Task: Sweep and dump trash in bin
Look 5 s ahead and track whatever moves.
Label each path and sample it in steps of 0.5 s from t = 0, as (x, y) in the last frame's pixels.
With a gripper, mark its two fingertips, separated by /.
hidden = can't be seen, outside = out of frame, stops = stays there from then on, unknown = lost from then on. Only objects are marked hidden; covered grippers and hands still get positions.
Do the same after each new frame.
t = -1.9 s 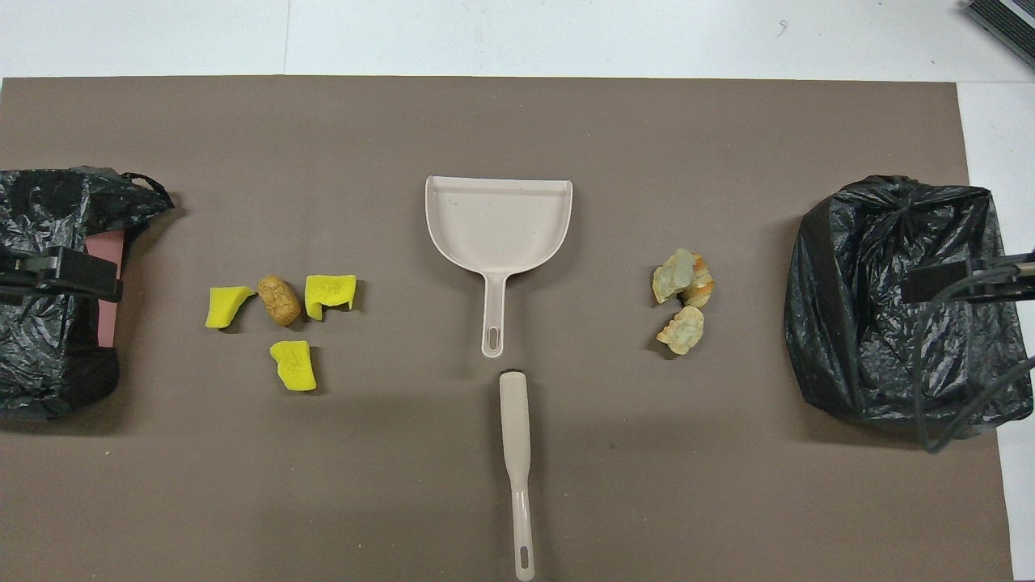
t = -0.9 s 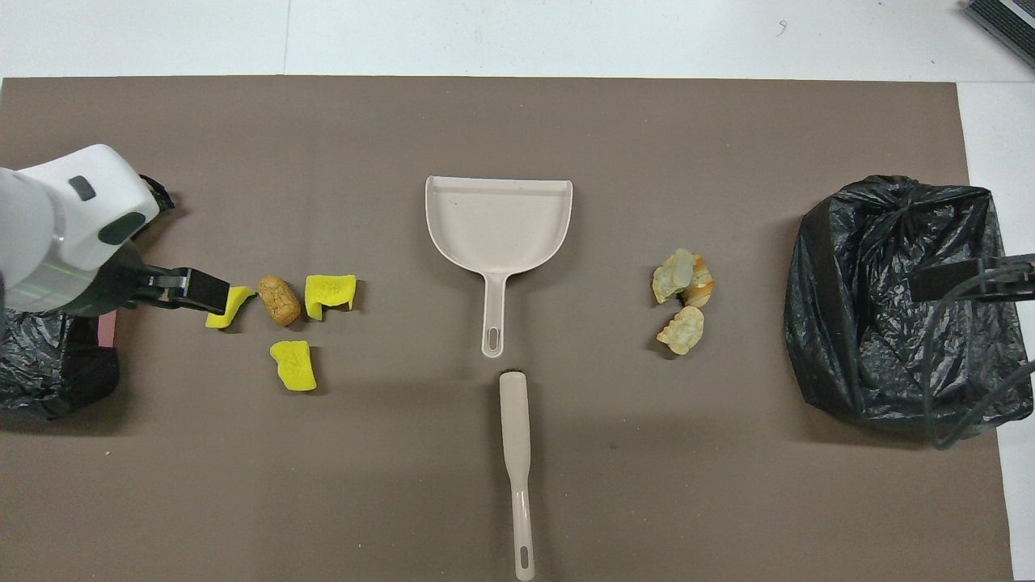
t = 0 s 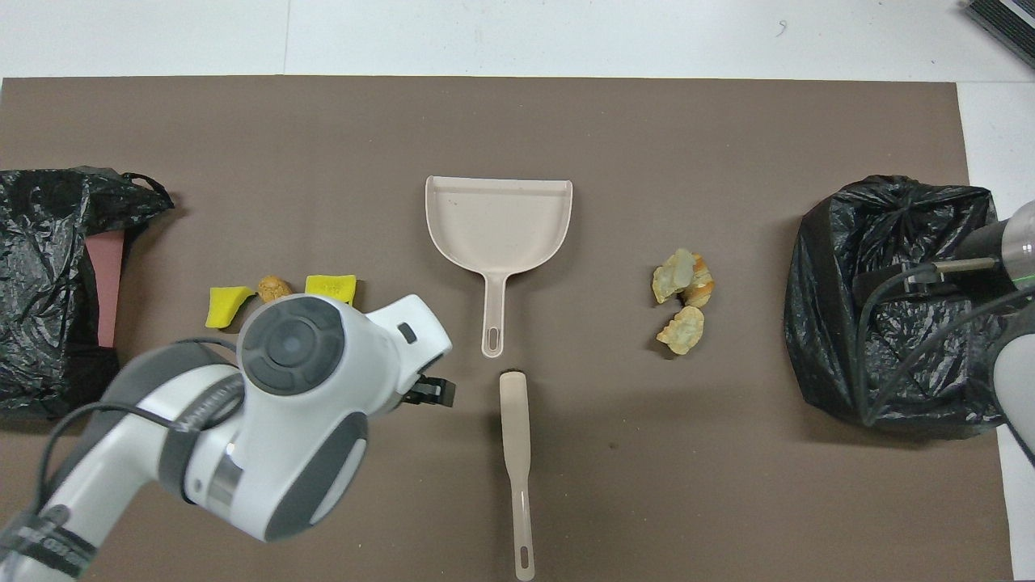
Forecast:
beige hand brush: (517, 466) (517, 466) (517, 466) (517, 466) (487, 459) (409, 390) (298, 324) (208, 311) (167, 319) (211, 347) (251, 346)
yellow sponge piece: (228, 306) (228, 306) (228, 306) (228, 306) (228, 306) (228, 306) hidden (228, 306) (229, 305) (250, 304) (288, 301)
notched yellow sponge piece: (330, 293) (330, 293) (330, 293) (330, 293) (330, 293) (330, 293) (330, 293) (330, 293) (330, 293) (333, 293) (355, 295)
small brown potato: (280, 299) (280, 299) (280, 299) (280, 299) (280, 299) (280, 299) hidden (280, 299) (280, 299) (287, 297) (316, 296)
robot's left gripper: (425, 388)/(359, 377) (513, 463)/(451, 451) (541, 497)/(480, 482) (544, 504)/(489, 491) (502, 492)/(486, 490) (423, 420)/(406, 421) (315, 350)/(297, 354) (223, 339)/(205, 343) (182, 365)/(165, 367) (227, 374)/(210, 374) (258, 373)/(241, 373)
robot's right gripper: (947, 291)/(863, 294) (922, 299)/(842, 309) (919, 303)/(842, 318) (919, 304)/(842, 321) (919, 304)/(843, 321) (892, 307)/(812, 313) (747, 299)/(670, 296) (589, 280)/(526, 271) (537, 310)/(476, 302) (540, 314)/(480, 311) (524, 319)/(492, 319)

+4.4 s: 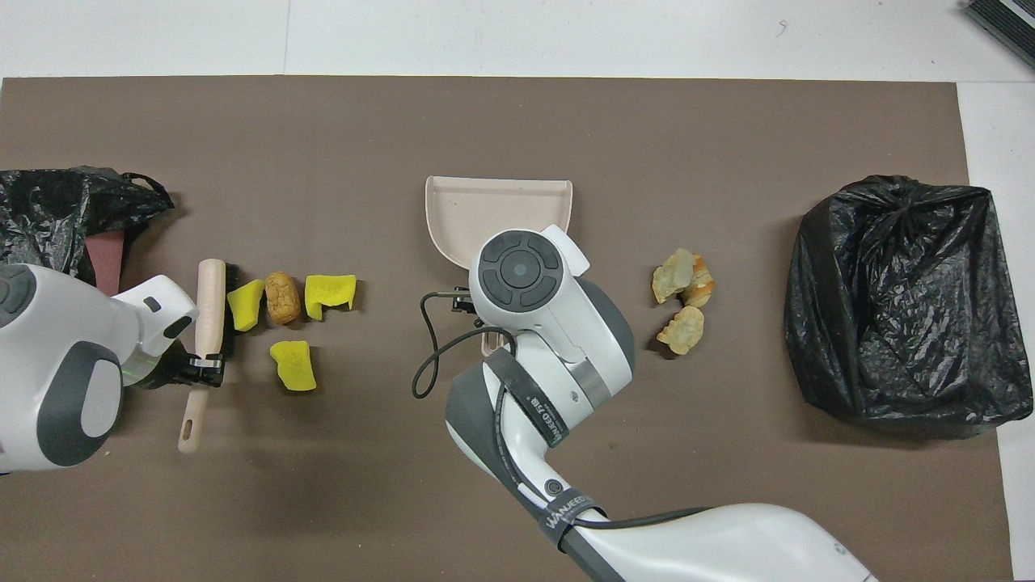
beige dustpan: (498, 236) (497, 236) (503, 234) (511, 254) (514, 304) (485, 318) stops
beige hand brush: (205, 348) (250, 346) (260, 344) (287, 344) (297, 345) (336, 354) (402, 371) (397, 369) (370, 379) (349, 412) (349, 416)
yellow sponge piece: (244, 304) (287, 301) (297, 301) (322, 301) (330, 302) (362, 314) (436, 326) (435, 309) stops
notched yellow sponge piece: (330, 293) (353, 294) (365, 296) (388, 301) (397, 303) (420, 312) (494, 324) (508, 325) stops
yellow sponge piece: (293, 365) (293, 365) (302, 367) (319, 375) (321, 378) (333, 388) hidden hidden hidden hidden (381, 375)
small brown potato: (283, 297) (314, 296) (326, 296) (350, 299) (358, 300) (384, 309) (463, 322) (479, 322) stops
robot's left gripper: (222, 375)/(205, 375) (254, 374)/(238, 373) (271, 372)/(254, 372) (292, 373)/(275, 372) (300, 372)/(284, 371) (347, 382)/(331, 381) (424, 398)/(408, 398) (417, 388)/(400, 391) (374, 410)/(357, 418) (355, 449)/(340, 460) (388, 434)/(373, 442)
robot's right gripper: (540, 312)/(480, 308) (528, 320)/(489, 319) (532, 300)/(512, 307) (604, 292)/(592, 310) (615, 303)/(612, 324) (580, 313)/(578, 333) stops

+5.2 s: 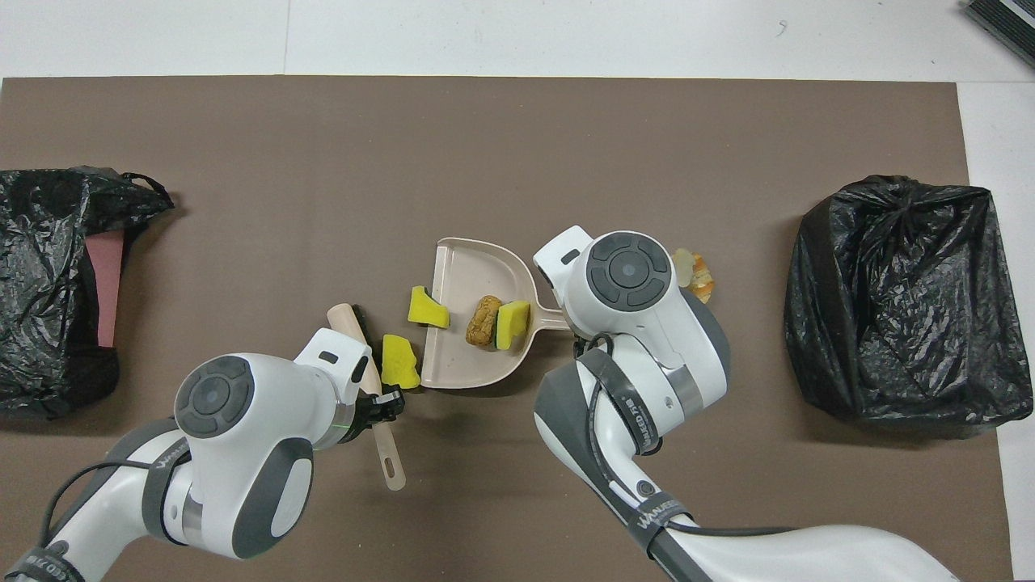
beige dustpan: (490, 315) (490, 315) (490, 315) (505, 303) (571, 253) (662, 245) (872, 298) (998, 334) (1012, 349) (1023, 352) (1031, 351)
beige hand brush: (365, 391) (408, 372) (437, 358) (406, 350) (400, 347) (415, 350) (447, 383) (467, 417) (471, 442) (465, 446) (456, 440)
yellow sponge piece: (427, 309) (436, 304) (463, 296) (474, 284) (540, 232) (626, 221) (839, 269) (955, 299) (935, 303) (925, 305) (940, 306)
notched yellow sponge piece: (511, 325) (513, 325) (519, 325) (532, 316) (600, 273) (690, 268) (908, 317) (1028, 347) (1003, 347) (976, 334) (973, 324)
yellow sponge piece: (399, 362) (436, 361) (487, 360) (499, 353) (559, 309) (644, 303) (863, 353) (988, 387) (995, 397) (991, 392) (972, 382)
small brown potato: (484, 320) (485, 320) (493, 320) (506, 310) (571, 263) (658, 257) (873, 304) (989, 336) (949, 342) (903, 335) (901, 330)
robot's left gripper: (388, 409)/(373, 415) (437, 389)/(422, 393) (445, 377)/(429, 380) (410, 375)/(394, 378) (410, 371)/(394, 373) (436, 375)/(419, 377) (469, 402)/(452, 404) (476, 445)/(459, 447) (484, 473)/(467, 475) (466, 438)/(426, 447) (404, 328)/(343, 341)
robot's right gripper: (585, 310)/(583, 331) (586, 310)/(584, 330) (586, 310)/(584, 330) (599, 304)/(596, 324) (688, 265)/(683, 286) (855, 255)/(848, 279) outside outside outside outside outside

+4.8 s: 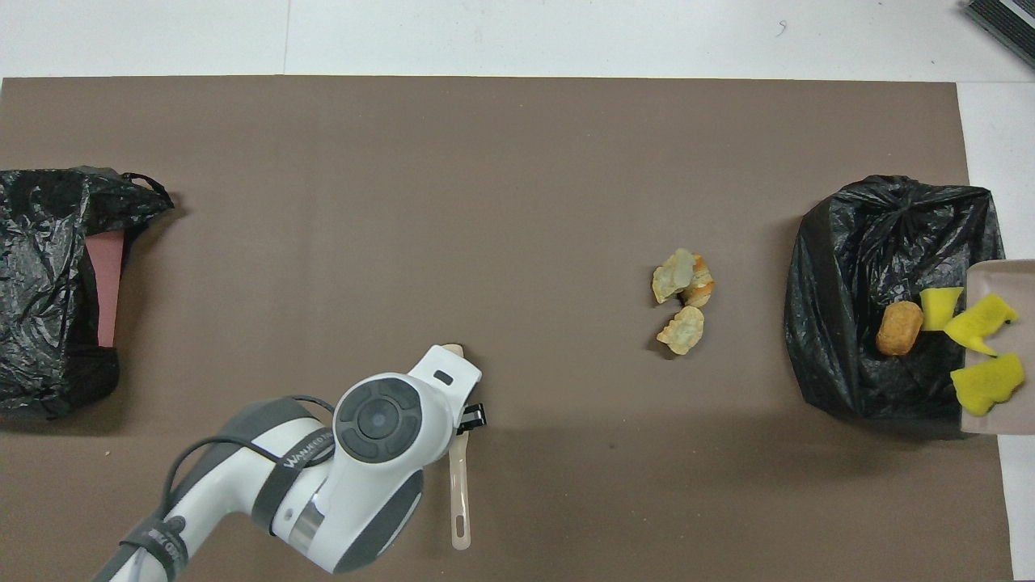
beige dustpan: (1033, 348) (1026, 355) (1011, 355) (932, 303) (774, 245) (641, 208) (539, 200) (479, 212) stops
notched yellow sponge piece: (978, 323) (968, 325) (959, 327) hidden hidden hidden (951, 346) stops
yellow sponge piece: (986, 383) (957, 381) (931, 378) (927, 375) hidden hidden (927, 375) stops
robot's left gripper: (451, 386)/(391, 401) (354, 294)/(292, 305) (238, 267)/(170, 275) (162, 269)/(87, 273) (123, 262)/(36, 267) (115, 274)/(25, 278) (113, 281)/(22, 285) (103, 281)/(12, 286) stops
robot's right gripper: outside outside outside (1017, 360)/(985, 377) (814, 321)/(786, 328) (648, 296)/(625, 299) (529, 283)/(508, 283) (494, 293)/(474, 294) (498, 293)/(462, 295) (506, 332)/(442, 337) (494, 442)/(431, 452)

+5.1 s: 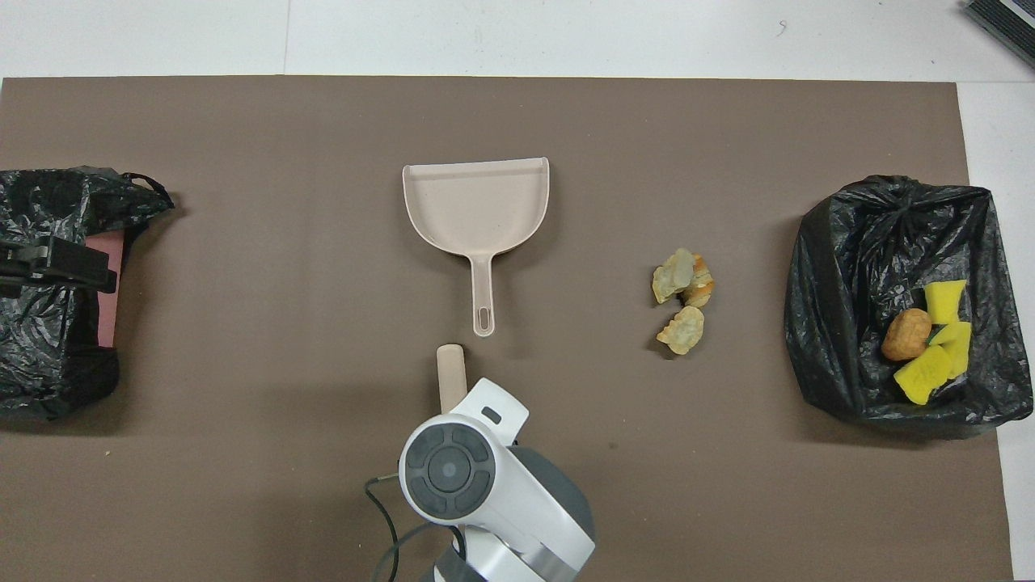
beige hand brush: (456, 440) (456, 440) (457, 438) (465, 432) (517, 424) (619, 395) (766, 326) (795, 306) (794, 307) (777, 316) (748, 324)
robot's left gripper: (103, 281)/(13, 286) (103, 281)/(13, 286) (103, 281)/(13, 286) (103, 281)/(13, 286) (103, 281)/(13, 286) (119, 281)/(30, 285) (193, 265)/(106, 264) (356, 253)/(283, 260) (476, 266)/(412, 282) (529, 276)/(470, 293) (542, 281)/(491, 296)
robot's right gripper: (496, 454)/(433, 465) (500, 494)/(437, 506) (484, 490)/(447, 496) (488, 479)/(471, 483) (524, 481)/(505, 485) (635, 469)/(613, 472) (789, 390)/(768, 392) (825, 358)/(805, 361) (825, 357)/(805, 360) (804, 365)/(785, 367) (779, 370)/(761, 373)

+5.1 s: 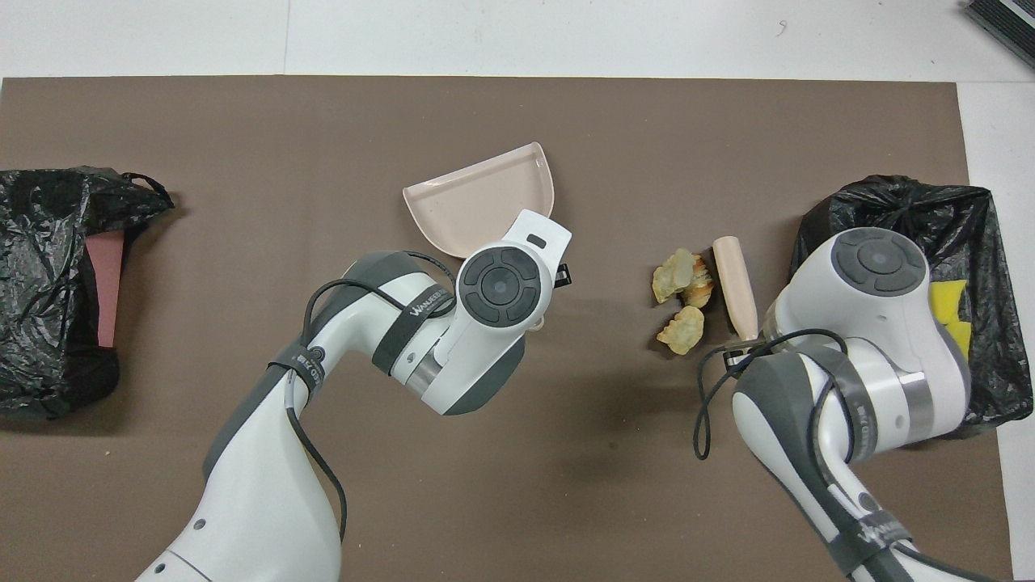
beige dustpan: (487, 215) (488, 211) (441, 198) (434, 219) (445, 268) (473, 297) (490, 302) (504, 310) (506, 333) (513, 348) (506, 328)
beige hand brush: (744, 325) (700, 322) (724, 312) (719, 327) (672, 330) (605, 336) (561, 324) (618, 331) (651, 368) (594, 378) (600, 365)
croissant piece: (673, 275) (608, 283) (605, 285) (605, 285) (595, 286) (536, 295) (497, 305) (490, 314) (490, 335) (500, 353) (492, 336)
croissant piece: (697, 283) (658, 277) (660, 278) (659, 278) (632, 278) (571, 282) (523, 275) (514, 277) (515, 297) (521, 313) (511, 296)
pale pastry piece: (681, 330) (662, 332) (665, 333) (664, 333) (652, 335) hidden hidden (600, 344) (591, 349) (547, 366) (535, 351)
robot's left gripper: (540, 280)/(492, 294) (518, 280)/(498, 285) (432, 266)/(410, 263) (379, 280)/(362, 266) (357, 305)/(349, 285) (381, 329)/(376, 308) (414, 337)/(409, 317) (416, 336)/(412, 316) (414, 354)/(411, 333) (427, 370)/(425, 349) (406, 347)/(403, 326)
robot's right gripper: (769, 372)/(751, 374) (715, 373)/(697, 374) (753, 358)/(734, 359) (746, 373)/(729, 375) (693, 376)/(675, 377) (622, 385)/(605, 385) (558, 386)/(543, 383) (629, 382)/(611, 380) (686, 430)/(668, 431) (603, 431)/(586, 431) (618, 419)/(599, 418)

